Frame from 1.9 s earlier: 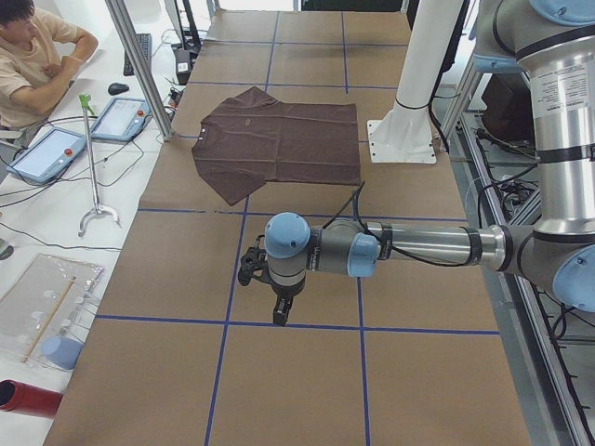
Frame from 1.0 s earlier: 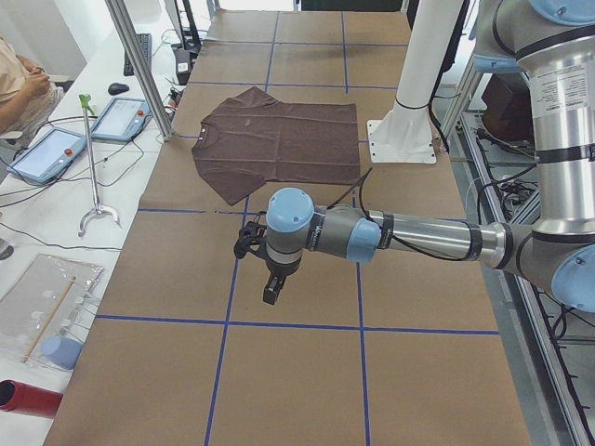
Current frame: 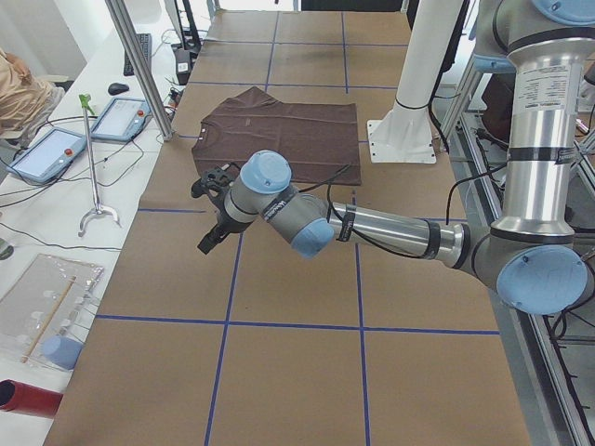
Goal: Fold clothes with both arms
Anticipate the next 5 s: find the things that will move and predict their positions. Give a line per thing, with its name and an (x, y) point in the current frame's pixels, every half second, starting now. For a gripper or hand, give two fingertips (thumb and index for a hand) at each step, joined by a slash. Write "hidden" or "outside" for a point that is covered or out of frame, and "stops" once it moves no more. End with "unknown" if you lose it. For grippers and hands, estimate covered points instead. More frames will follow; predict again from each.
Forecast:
human hand on the left: (16, 62)/(8, 55) (14, 64)/(6, 60) (24, 71)/(18, 68) (39, 82)/(40, 79) (52, 91)/(59, 88) stops
human hand on the right: (21, 64)/(17, 58) (23, 66)/(16, 61) (31, 71)/(27, 69) (43, 77)/(43, 79) (52, 82)/(58, 89) stops
robot's right gripper: (277, 5)/outside (255, 38)/(255, 32) (242, 76)/(244, 70) (248, 87)/(249, 82) (251, 90)/(252, 85) (252, 91)/(253, 85) (253, 91)/(254, 86) (252, 90)/(253, 89) (250, 88)/(250, 87) (247, 97)/(247, 96) (248, 104)/(248, 104)

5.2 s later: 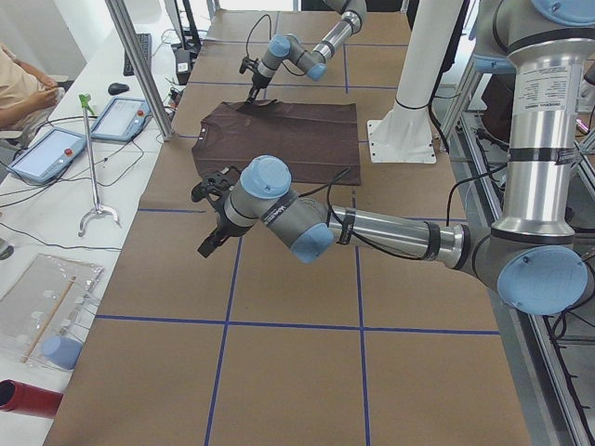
robot's left gripper: (206, 252)/(230, 229) (206, 251)/(230, 229) (204, 244)/(229, 223) (217, 220)/(235, 198) (225, 199)/(229, 184) (226, 196)/(227, 187) (227, 200)/(229, 191) (228, 203)/(229, 194) stops
robot's right gripper: (247, 105)/(247, 105) (244, 107)/(245, 105) (237, 104)/(241, 95) (239, 77)/(240, 67) (249, 47)/(247, 39) (252, 43)/(249, 35) stops

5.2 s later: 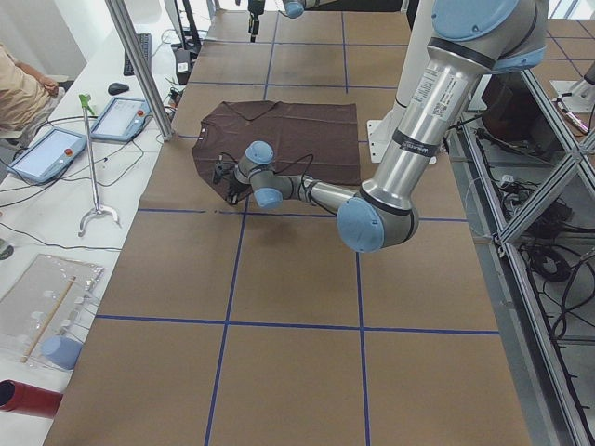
human hand on the left: (46, 89)/(54, 93) (47, 89)/(54, 93) (47, 89)/(55, 93) (49, 84)/(57, 88) (52, 75)/(60, 80) (54, 65)/(63, 71) (55, 62)/(63, 69) (54, 66)/(61, 73) stops
robot's left gripper: (228, 200)/(228, 199) (228, 202)/(229, 199) (227, 207)/(231, 195) (228, 206)/(231, 195) (228, 207)/(232, 196) (229, 204)/(231, 198) (230, 196)/(230, 196) (235, 168)/(235, 167) (239, 157)/(239, 157) (239, 158)/(239, 154) (248, 158)/(250, 141)

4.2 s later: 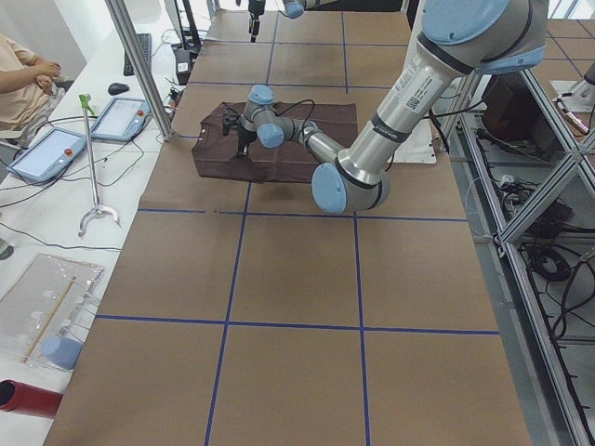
human hand on the right: (46, 82)/(51, 93) (45, 81)/(50, 92) (44, 80)/(50, 92) (44, 79)/(50, 91) (45, 80)/(51, 92) (46, 82)/(52, 93) (46, 82)/(52, 93) (46, 82)/(52, 93) (50, 78)/(57, 87) (54, 72)/(63, 80) (55, 72)/(63, 80)
robot's left gripper: (239, 157)/(239, 157) (241, 159)/(241, 148) (264, 155)/(266, 137) (301, 157)/(302, 138) (332, 169)/(331, 150) (357, 177)/(354, 167) (360, 180)/(357, 171) (360, 182)/(358, 173) (361, 184)/(358, 175) stops
robot's right gripper: (253, 43)/(251, 35) (253, 43)/(252, 35) (270, 56)/(270, 48) (309, 75)/(310, 68) (337, 92)/(339, 86) (344, 95)/(347, 88) stops

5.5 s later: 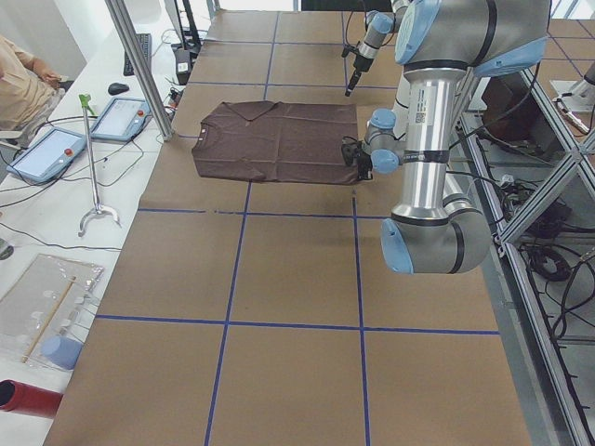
dark brown T-shirt: (278, 142) (278, 142) (278, 142) (278, 142) (278, 142) (289, 136) (288, 137) (283, 140) (279, 140) (275, 140) (272, 141)
human hand on the left: (51, 74)/(59, 82) (51, 74)/(59, 82) (51, 74)/(59, 81) (52, 74)/(61, 80) (55, 74)/(65, 79) (60, 74)/(70, 80) (60, 78)/(71, 82) (60, 82)/(70, 84) stops
robot's left gripper: (359, 180)/(359, 180) (359, 177)/(359, 177) (359, 176)/(359, 176) (359, 176)/(359, 176) (359, 176)/(359, 176) (369, 148)/(369, 148) (374, 119)/(374, 119) (321, 125)/(321, 124) (280, 135)/(280, 135) (260, 149)/(260, 149) (248, 163)/(248, 163)
robot's right gripper: (346, 96)/(349, 90) (349, 103)/(352, 97) (350, 108)/(353, 102) (351, 108)/(353, 103) (352, 106)/(352, 106) (357, 87)/(357, 86) (362, 62)/(362, 62) (330, 64)/(330, 63) (292, 60)/(292, 60) (268, 79)/(268, 79) (257, 94)/(257, 94)

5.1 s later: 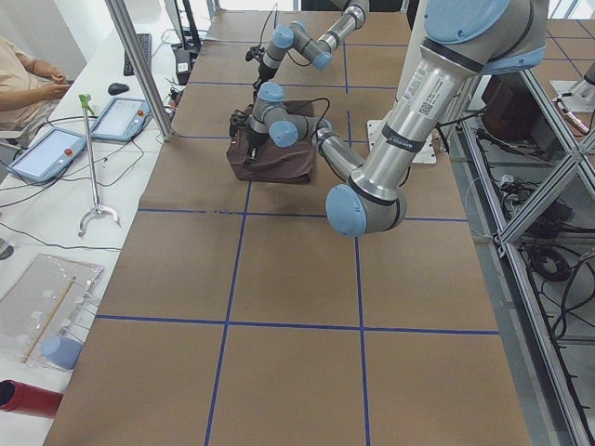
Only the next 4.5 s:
dark brown T-shirt: (272, 141) (272, 141) (272, 141) (272, 141) (272, 141) (272, 141) (272, 141) (266, 148) (258, 156) (249, 161)
robot's left gripper: (246, 166)/(246, 165) (244, 171)/(244, 171) (251, 169)/(253, 159) (289, 180)/(293, 162) (310, 180)/(310, 169) (310, 179)/(310, 172) (309, 175)/(309, 173) (301, 178)/(301, 178) (249, 197)/(249, 197) (197, 194)/(197, 194)
robot's right gripper: (256, 95)/(256, 95) (255, 97)/(255, 97) (252, 97)/(256, 91) (253, 95)/(259, 85) stops

